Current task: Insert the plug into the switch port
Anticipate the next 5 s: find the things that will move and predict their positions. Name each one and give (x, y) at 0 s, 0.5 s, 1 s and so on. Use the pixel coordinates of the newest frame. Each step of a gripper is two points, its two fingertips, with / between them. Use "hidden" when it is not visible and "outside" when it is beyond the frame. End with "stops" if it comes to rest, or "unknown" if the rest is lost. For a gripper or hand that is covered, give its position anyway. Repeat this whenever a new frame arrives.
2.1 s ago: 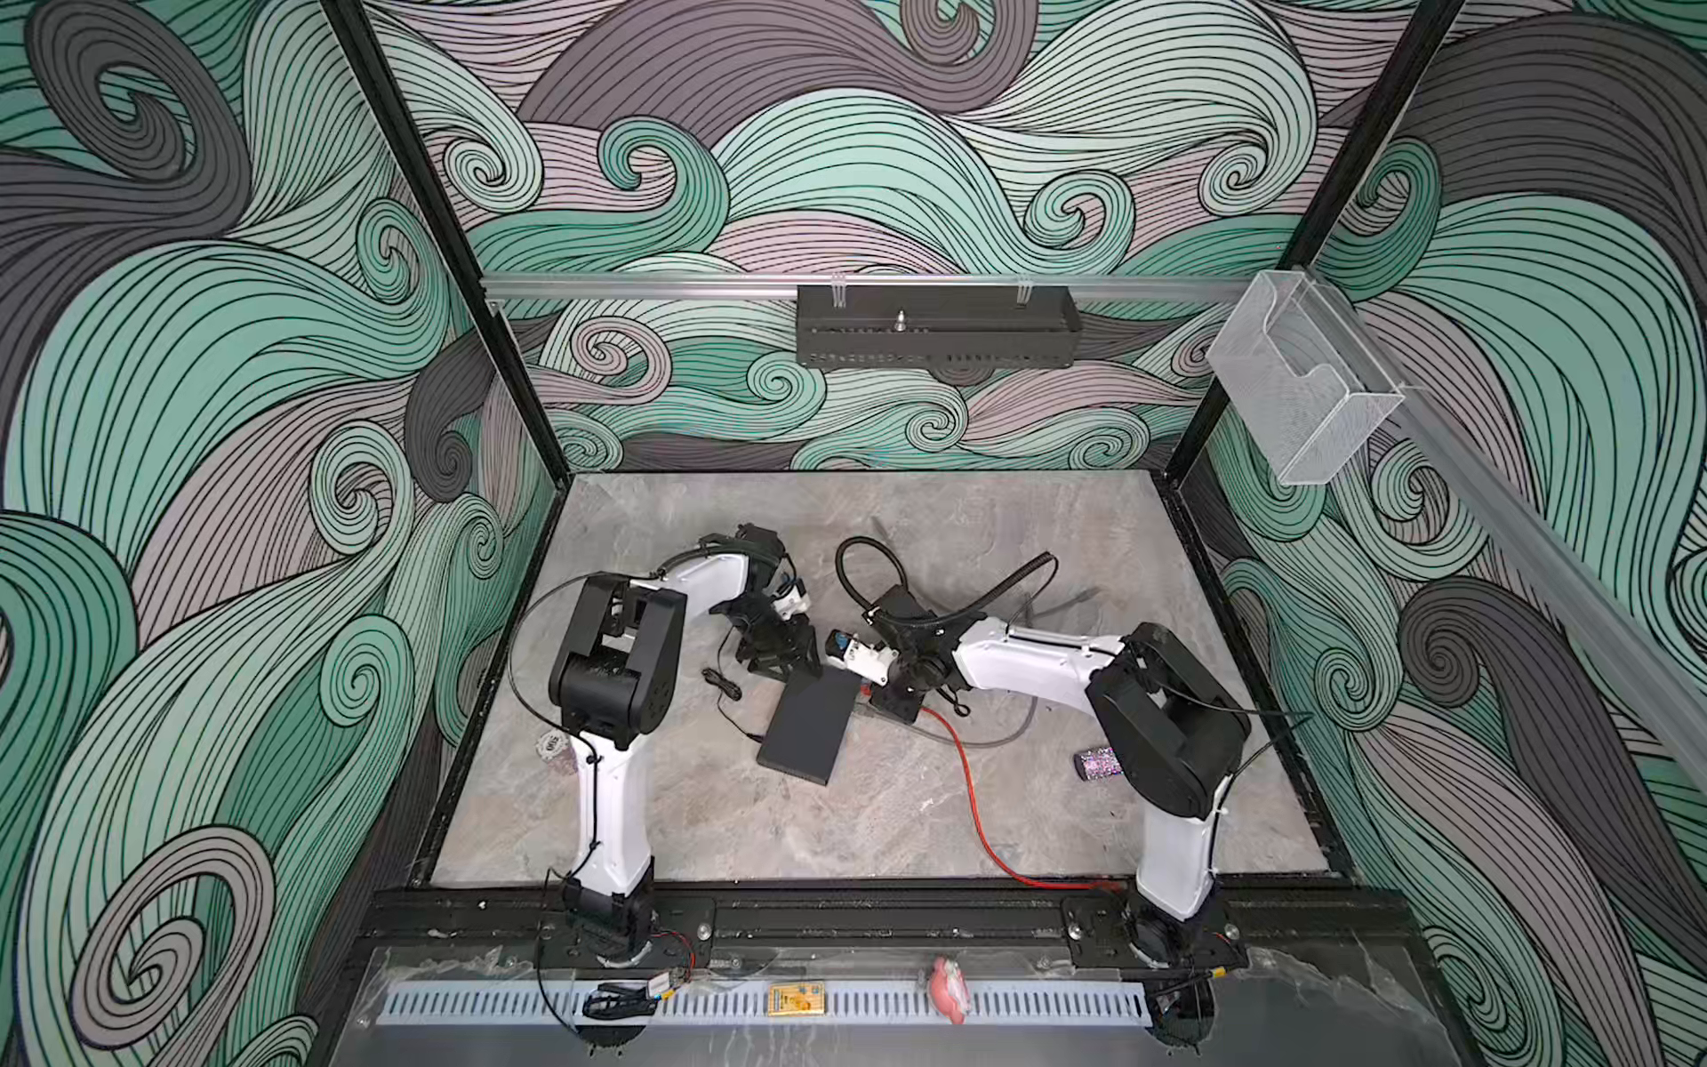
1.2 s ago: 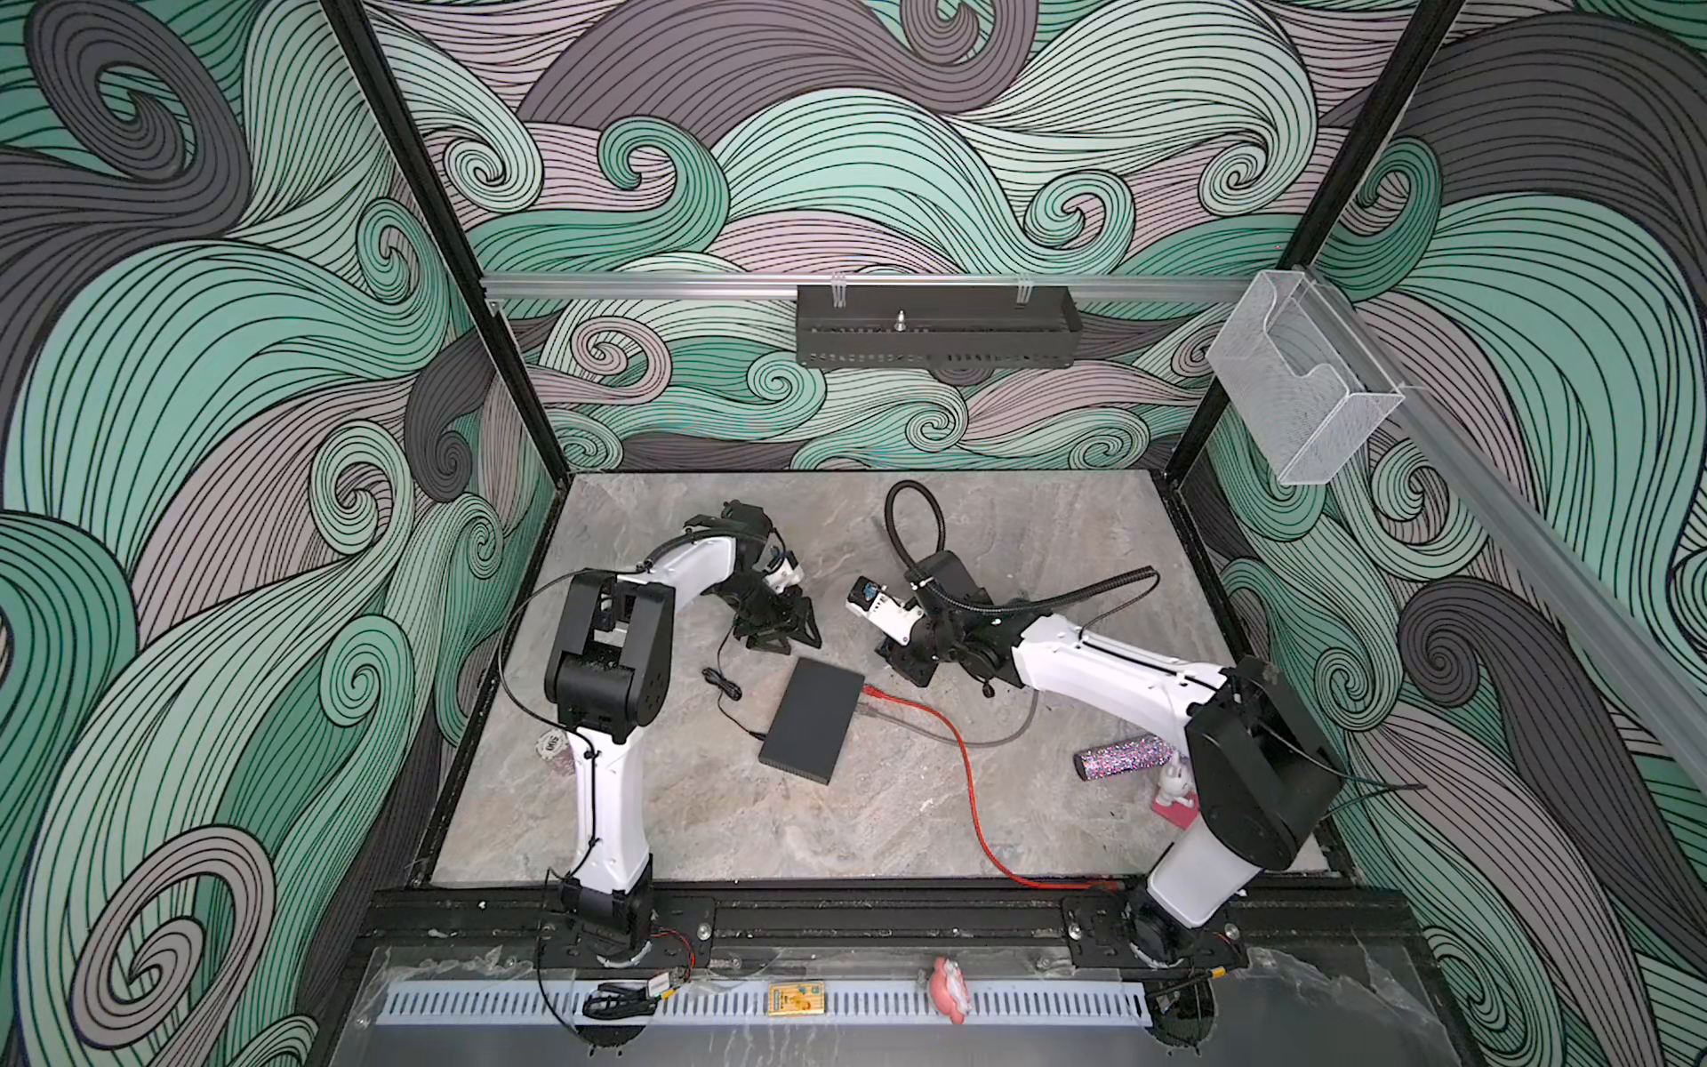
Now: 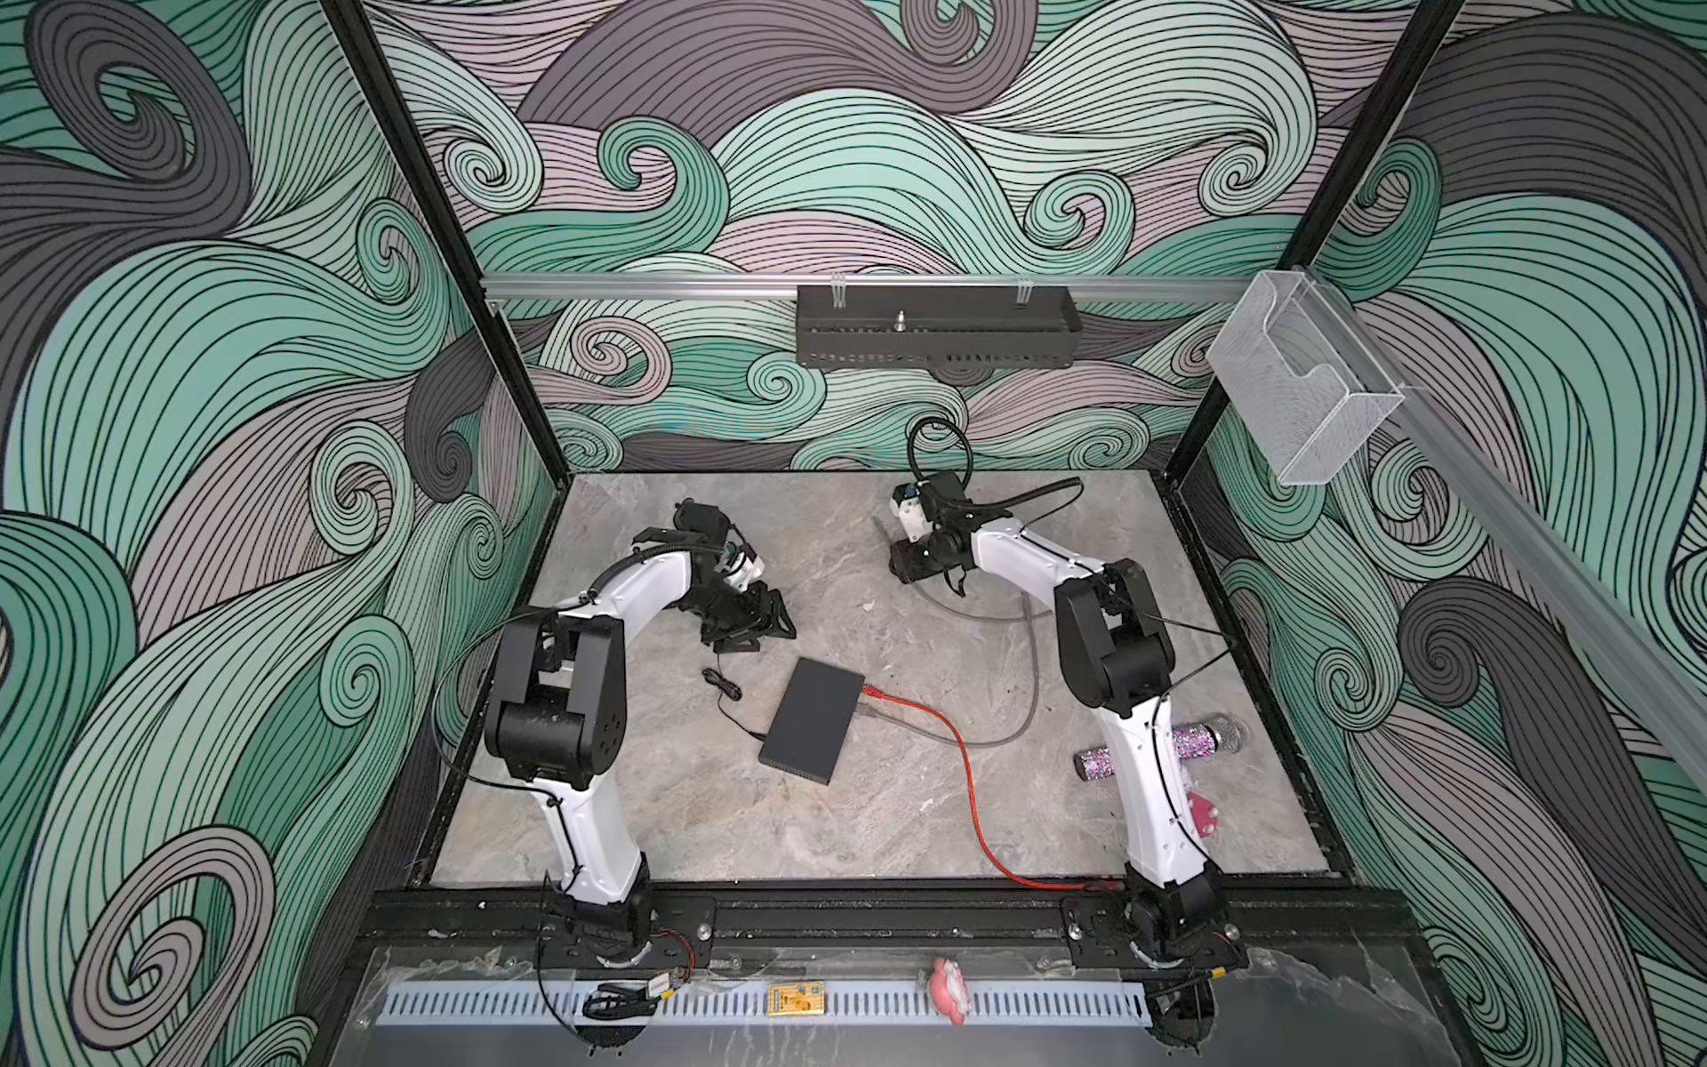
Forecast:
grey ethernet cable: (963, 611) (963, 611) (977, 619) (981, 655) (978, 678) (971, 683) (971, 683) (971, 683) (977, 693) stops
left gripper: (733, 648)/(792, 635) (733, 651)/(795, 638) (750, 636)/(804, 620) (790, 619)/(819, 601) (793, 622)/(816, 606) (798, 633)/(820, 620) (806, 640)/(826, 630) (807, 641)/(822, 634) (827, 660)/(838, 654) (843, 670)/(851, 664) (847, 670)/(855, 664)
right gripper: (893, 571)/(907, 552) (899, 574)/(904, 566) (909, 573)/(914, 565) (900, 644)/(905, 639) (880, 662)/(885, 657) (872, 672)/(878, 667) (872, 672)/(878, 666) (871, 669)/(876, 664) (862, 679)/(867, 673) stops

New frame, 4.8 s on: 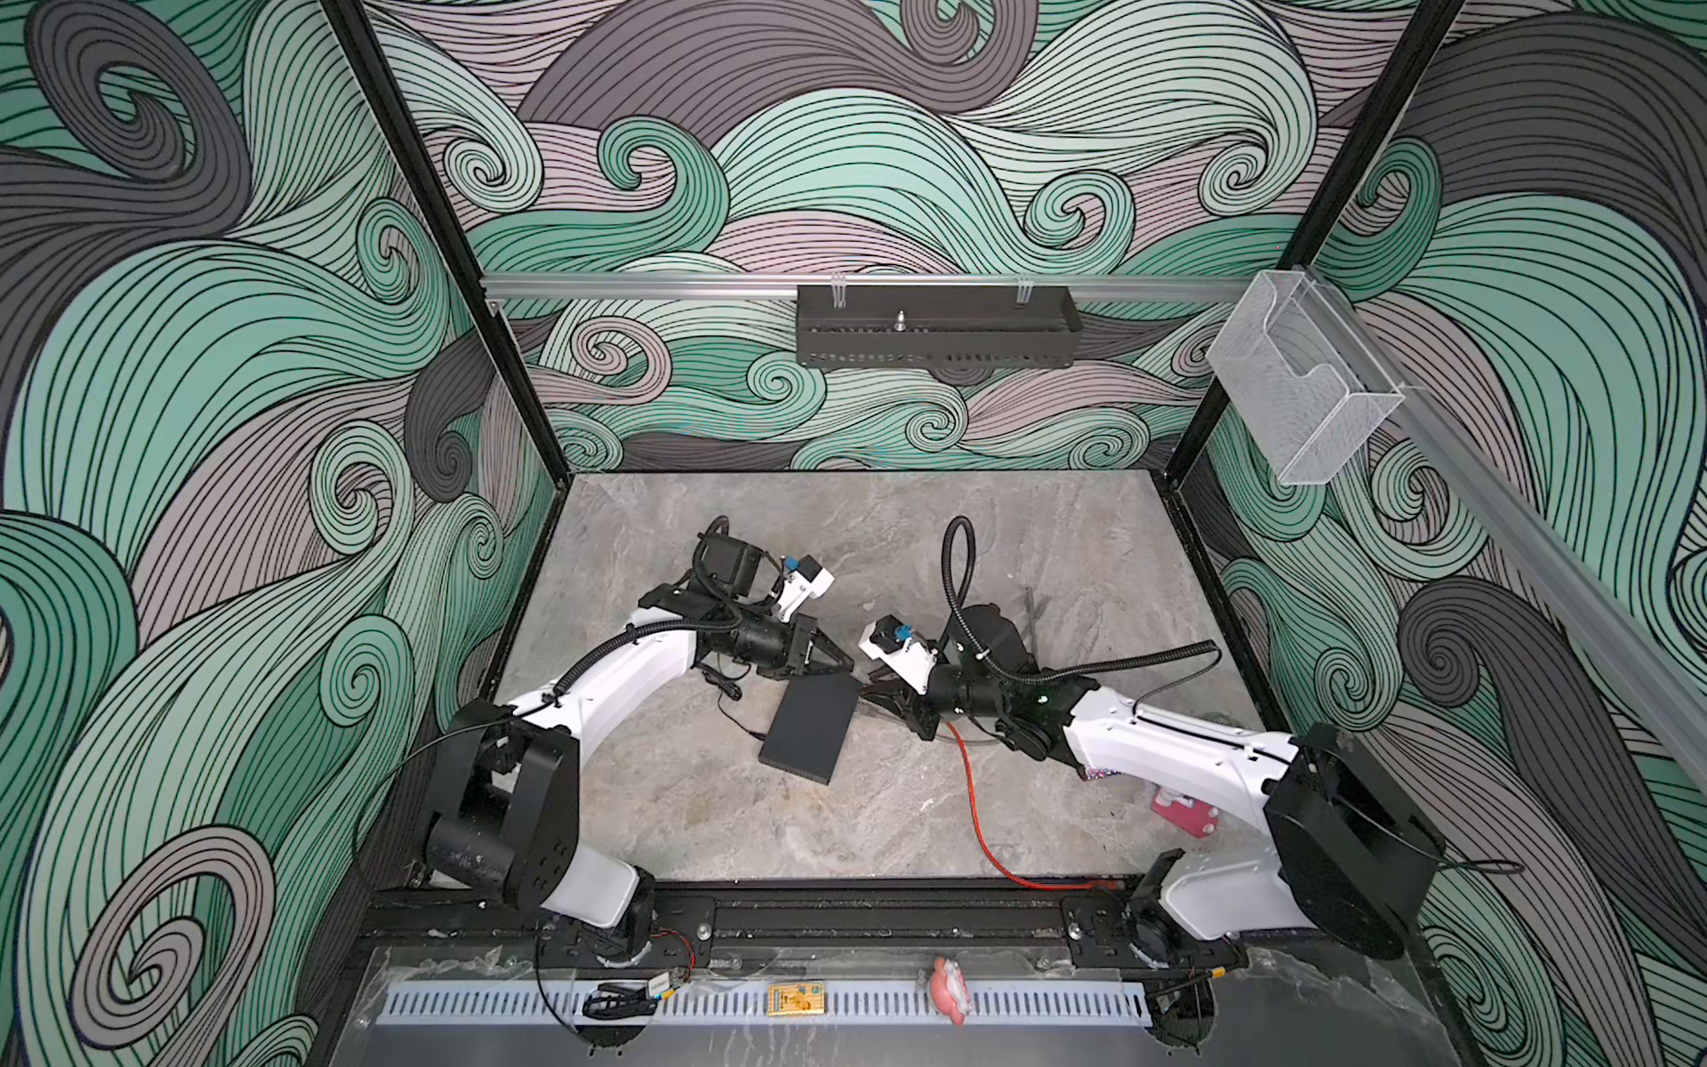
grey ethernet cable: (982, 699) (982, 699) (982, 699) (984, 701) (995, 718) (1003, 734) stops
left gripper: (845, 670)/(853, 664) (848, 670)/(856, 664) (851, 670)/(859, 664) (846, 672)/(863, 662) (798, 651)/(832, 638) (731, 691)/(787, 678) (733, 702)/(789, 688) stops
right gripper: (862, 694)/(867, 686) (863, 689)/(868, 681) (864, 686)/(870, 678) (869, 683)/(874, 675) (883, 710)/(888, 702) (883, 744)/(888, 736) (875, 742)/(880, 734) stops

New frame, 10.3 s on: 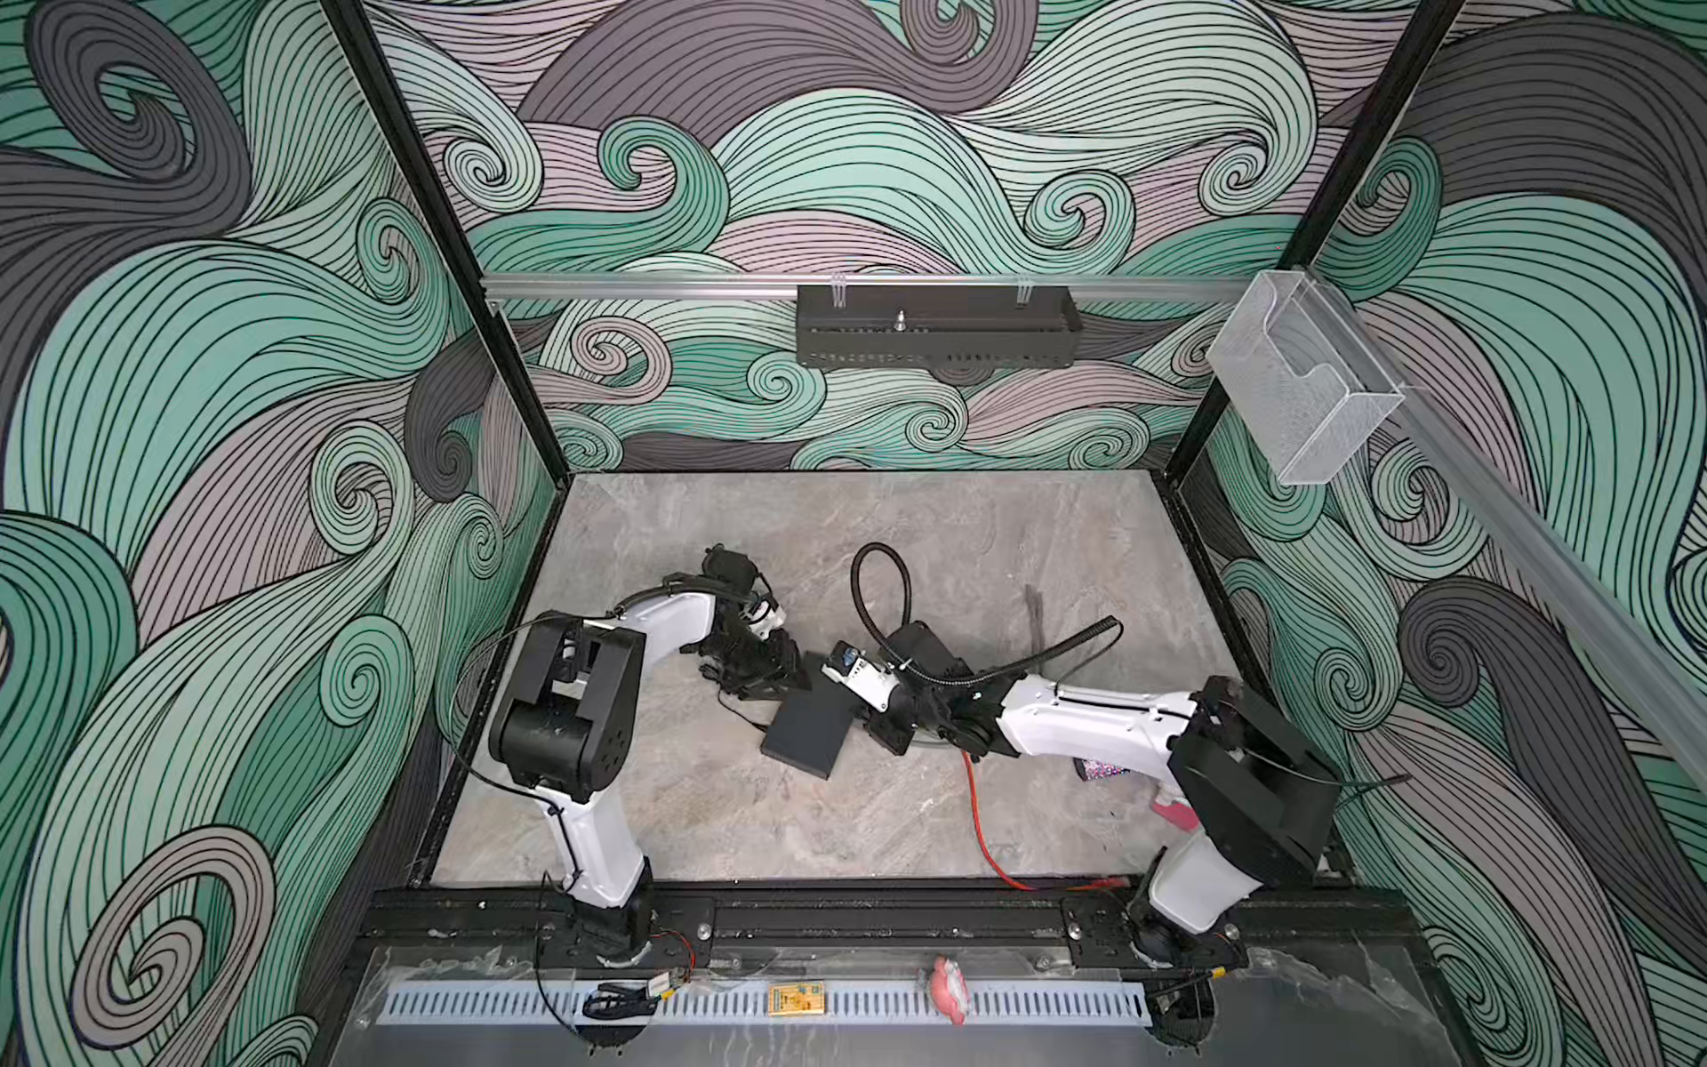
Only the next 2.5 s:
left gripper: (750, 696)/(808, 686) (737, 678)/(796, 662) (680, 625)/(733, 601) (653, 622)/(675, 609) (674, 652)/(682, 627) (694, 656)/(692, 624)
right gripper: (867, 731)/(878, 712) (886, 695)/(897, 673) (975, 616)/(975, 590) (1071, 620)/(1077, 586) (1062, 669)/(1066, 634) (1054, 663)/(1057, 626)

